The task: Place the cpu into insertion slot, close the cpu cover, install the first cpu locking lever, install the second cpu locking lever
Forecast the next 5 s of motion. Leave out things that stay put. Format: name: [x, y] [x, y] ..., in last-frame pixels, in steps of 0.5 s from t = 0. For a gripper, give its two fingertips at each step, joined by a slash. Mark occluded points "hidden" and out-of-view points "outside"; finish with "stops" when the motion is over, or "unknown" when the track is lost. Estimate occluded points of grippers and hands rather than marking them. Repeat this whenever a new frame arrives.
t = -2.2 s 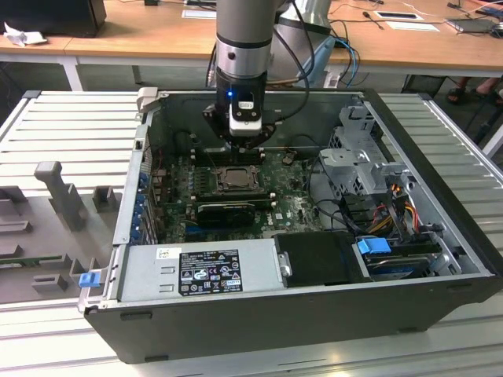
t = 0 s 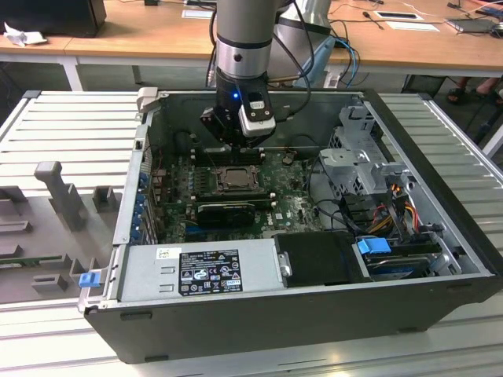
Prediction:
metal cpu locking lever: [248, 174] [248, 174] [248, 174] [248, 174] [248, 174] [248, 174] [248, 174] [248, 174] [243, 179] [235, 185] [235, 185]
gripper: [236, 161]/[236, 161] [236, 162]/[236, 161] [238, 162]/[238, 162] [240, 162]/[240, 162] [240, 162]/[240, 162] [240, 162]/[240, 162] [239, 162]/[239, 162] [231, 162]/[231, 162] [229, 163]/[229, 163] [228, 163]/[227, 163] [222, 163]/[221, 163]

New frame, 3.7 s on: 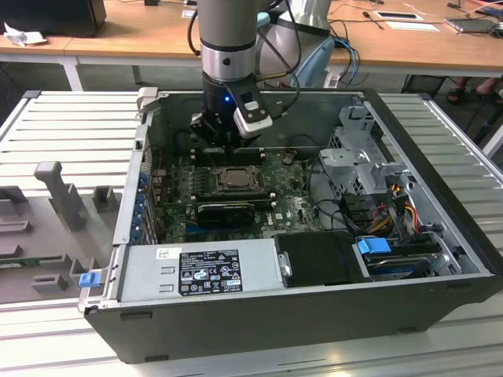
metal cpu locking lever: [248, 174] [239, 182] [235, 185] stops
gripper: [230, 162]/[229, 162] [229, 163]/[229, 163] [225, 163]/[225, 163] [218, 163]/[218, 163] [209, 163]/[208, 163] [205, 162]/[204, 162] [202, 161]/[202, 161] [201, 159]/[200, 159] [199, 157]/[198, 157] [196, 153]/[196, 154] [196, 151]/[196, 151]

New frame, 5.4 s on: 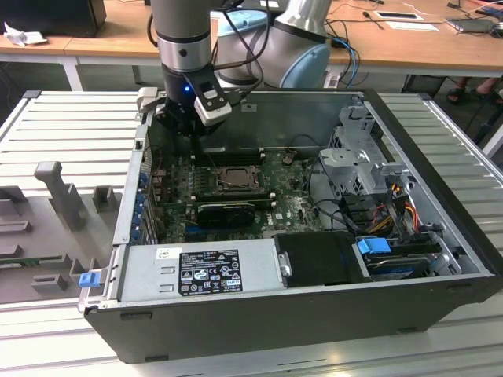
metal cpu locking lever: [211, 159] [212, 158] [215, 156] [220, 156] [229, 159] [233, 160] stops
gripper: [196, 151]/[196, 151] [201, 151]/[201, 151] [209, 151]/[209, 151] [216, 151]/[216, 151] [223, 151]/[223, 151] [226, 151]/[225, 151] [228, 152]/[228, 152] [229, 152]/[229, 152] [230, 155]/[230, 155] stops

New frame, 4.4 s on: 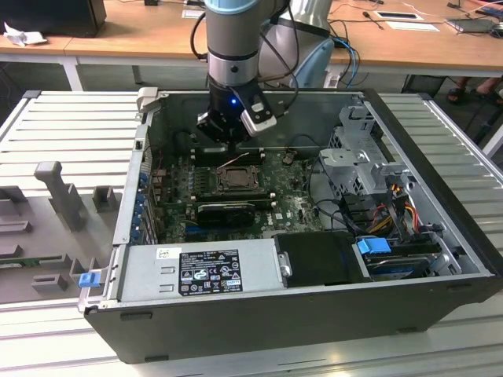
gripper: [232, 156]/[231, 156] [233, 155]/[233, 155] [235, 156]/[235, 156] [236, 157]/[235, 157] [238, 157]/[237, 157] [240, 158]/[240, 158] [241, 159]/[241, 159] [243, 160]/[242, 160] stops

